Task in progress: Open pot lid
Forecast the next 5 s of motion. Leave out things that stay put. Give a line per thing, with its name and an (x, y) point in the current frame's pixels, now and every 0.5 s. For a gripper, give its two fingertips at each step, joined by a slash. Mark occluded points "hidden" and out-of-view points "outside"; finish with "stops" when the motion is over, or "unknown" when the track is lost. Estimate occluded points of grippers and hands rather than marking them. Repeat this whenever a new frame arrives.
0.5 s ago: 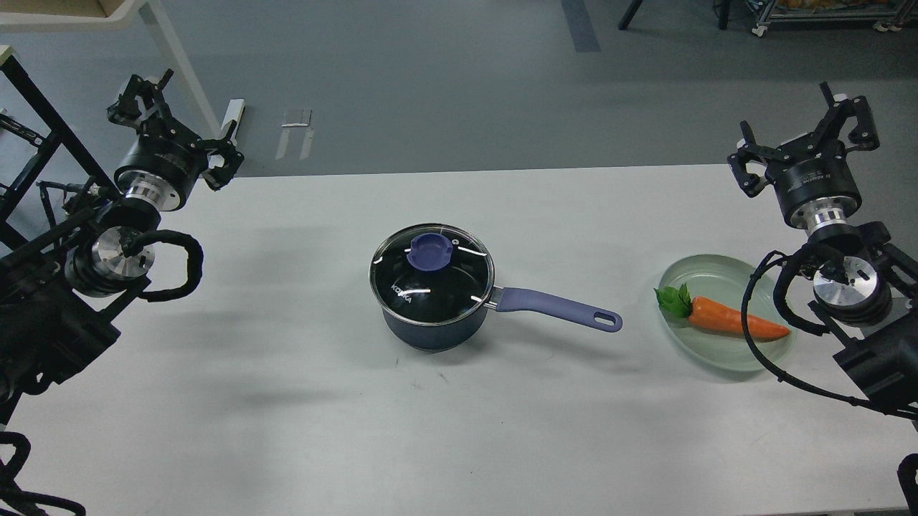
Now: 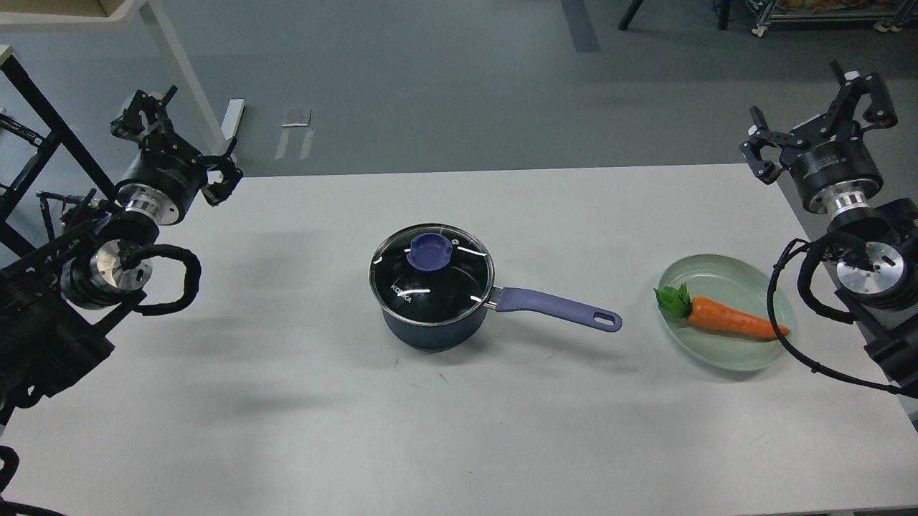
robot's left gripper: (169, 90)/(226, 136) (148, 98)/(204, 146) (146, 89)/(200, 141) (158, 92)/(205, 145) (166, 87)/(212, 142) (185, 81)/(223, 139) (323, 82)/(316, 127) (444, 223)/(405, 195) (452, 251)/(414, 214) (452, 269)/(423, 237) (447, 267)/(431, 249)
robot's right gripper: (824, 68)/(750, 109) outside/(707, 19) (546, 125)/(584, 142) (548, 336)/(575, 297) (552, 343)/(567, 312) (553, 331)/(559, 318) (553, 324)/(557, 314) (551, 328)/(555, 318) stops

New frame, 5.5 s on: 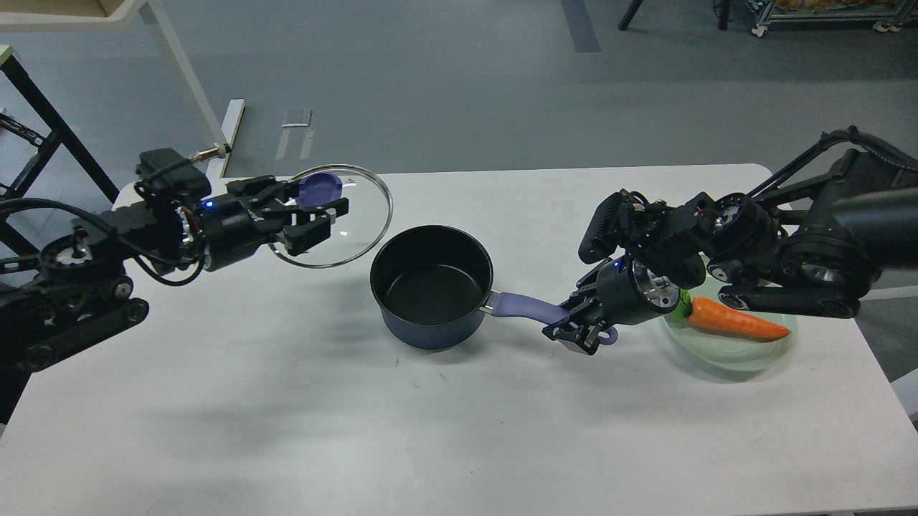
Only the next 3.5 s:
glass pot lid with blue knob: (330, 215) (198, 285) (195, 307) stops
robot's left gripper: (341, 200)/(322, 187) (210, 268)/(189, 258) (209, 297)/(182, 283) (206, 298)/(160, 275) (159, 170)/(115, 187) (167, 77)/(181, 133) (183, 79)/(226, 131) (184, 90)/(232, 139)
robot's right gripper: (551, 332)/(555, 322) (548, 333)/(553, 323) (549, 333)/(554, 322) (544, 341)/(561, 303) (545, 167)/(587, 154) outside/(694, 40) (807, 38)/(756, 101) (796, 73)/(730, 115)

